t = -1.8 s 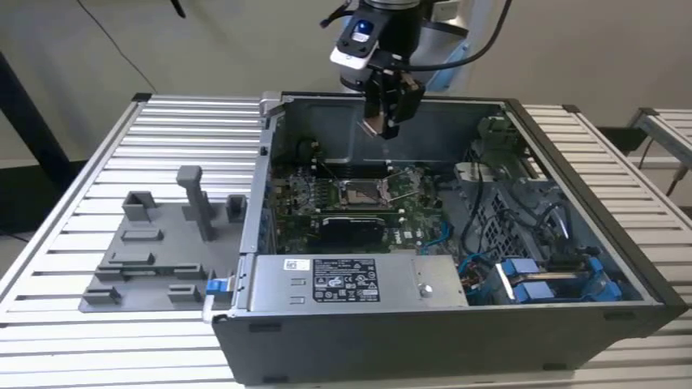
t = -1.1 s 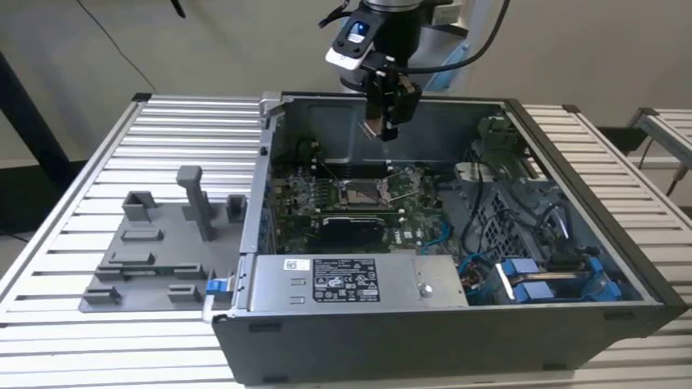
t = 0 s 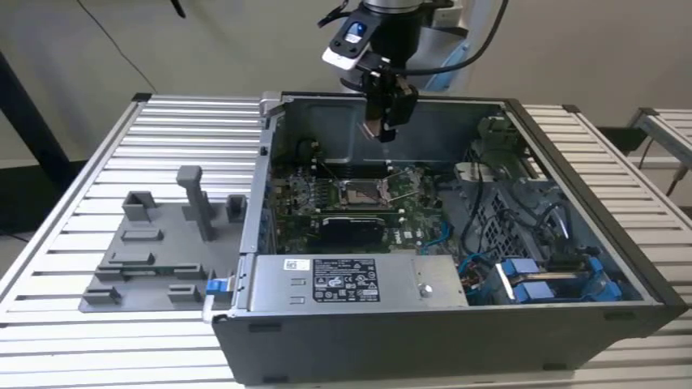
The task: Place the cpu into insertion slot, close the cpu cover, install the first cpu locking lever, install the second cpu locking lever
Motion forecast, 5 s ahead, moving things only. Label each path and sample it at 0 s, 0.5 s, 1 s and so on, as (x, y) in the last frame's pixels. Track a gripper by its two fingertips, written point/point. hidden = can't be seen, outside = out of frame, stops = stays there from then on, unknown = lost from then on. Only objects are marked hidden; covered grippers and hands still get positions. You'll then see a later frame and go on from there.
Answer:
square CPU chip: (377, 129) (376, 130) (375, 132) (375, 133) (374, 135) (374, 138) (374, 140) (373, 142) stops
gripper: (386, 140)/(373, 123) (384, 142)/(373, 124) (383, 144)/(372, 126) (381, 146)/(372, 128) (380, 149)/(371, 131) (378, 152)/(371, 134) (378, 154)/(371, 136) (377, 156)/(371, 138) stops

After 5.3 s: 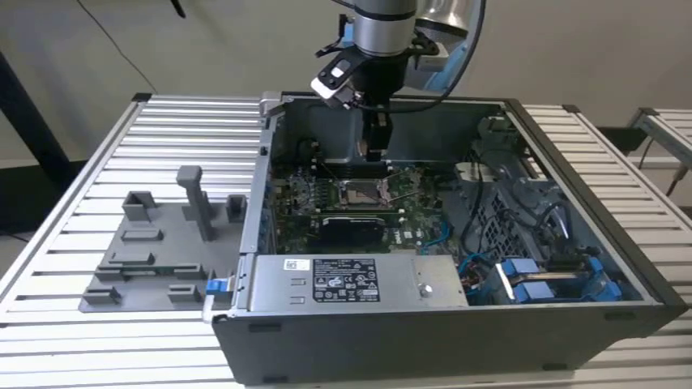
square CPU chip: (372, 148) (371, 152) (369, 157) (368, 161) (367, 165) (366, 167) (366, 171) (365, 175) (365, 180) (364, 183) (363, 185)
gripper: (373, 160)/(369, 142) (372, 165)/(368, 147) (371, 169)/(367, 151) (370, 173)/(366, 155) (369, 177)/(365, 159) (368, 182)/(365, 163) (368, 186)/(364, 167) (367, 189)/(364, 171) (366, 193)/(363, 175) (365, 197)/(361, 179) (364, 199)/(361, 181)

